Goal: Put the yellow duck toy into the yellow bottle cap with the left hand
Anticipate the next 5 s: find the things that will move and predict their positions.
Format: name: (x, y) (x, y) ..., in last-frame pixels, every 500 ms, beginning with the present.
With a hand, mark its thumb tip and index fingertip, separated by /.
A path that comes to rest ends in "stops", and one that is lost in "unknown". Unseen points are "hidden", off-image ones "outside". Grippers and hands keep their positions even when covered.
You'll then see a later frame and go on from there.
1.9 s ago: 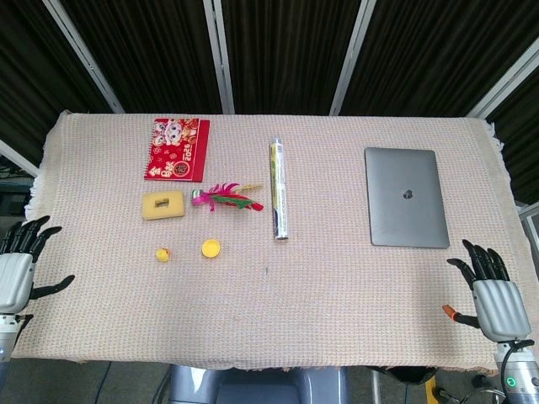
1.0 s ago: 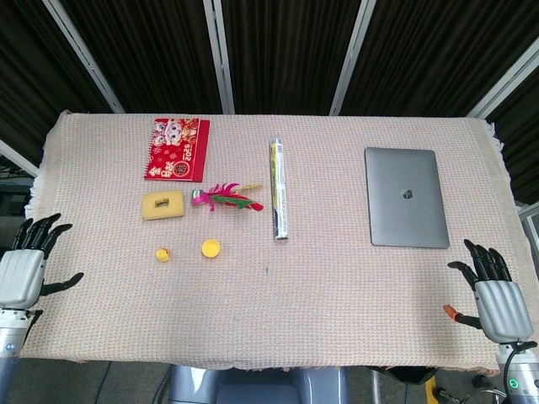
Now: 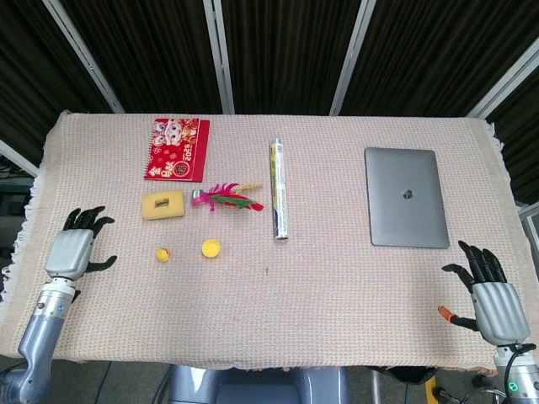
left robot hand: (115, 258)/(114, 221) (134, 259)/(133, 236) (158, 262)/(159, 240) (159, 263)/(159, 242) (158, 263)/(157, 244) (161, 262)/(160, 247) (163, 263)/(162, 250) (160, 259)/(158, 250) (159, 263)/(157, 248) (164, 263)/(163, 249) (164, 261)/(162, 247)

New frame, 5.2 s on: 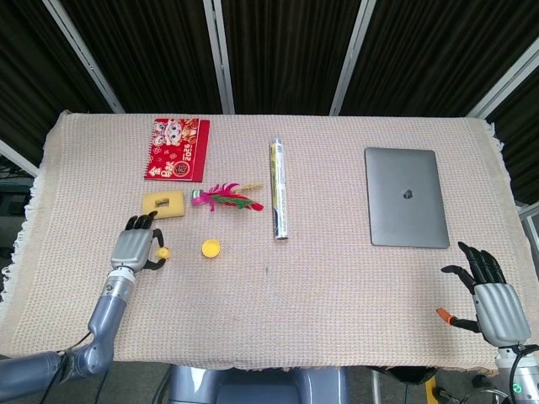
yellow duck toy: (163, 253) (171, 239) (196, 239) (202, 244) (205, 248) (212, 249) (211, 249) (206, 249) (204, 247) (208, 248) (208, 249)
left robot hand: (163, 260)/(162, 246) (172, 246)/(169, 232) (196, 246)/(194, 232) (202, 251)/(201, 237) (205, 254)/(204, 241) (212, 256)/(211, 242) (211, 257)/(211, 242) (207, 256)/(206, 243) (205, 254)/(203, 241) (208, 255)/(208, 239) (207, 257)/(208, 229)

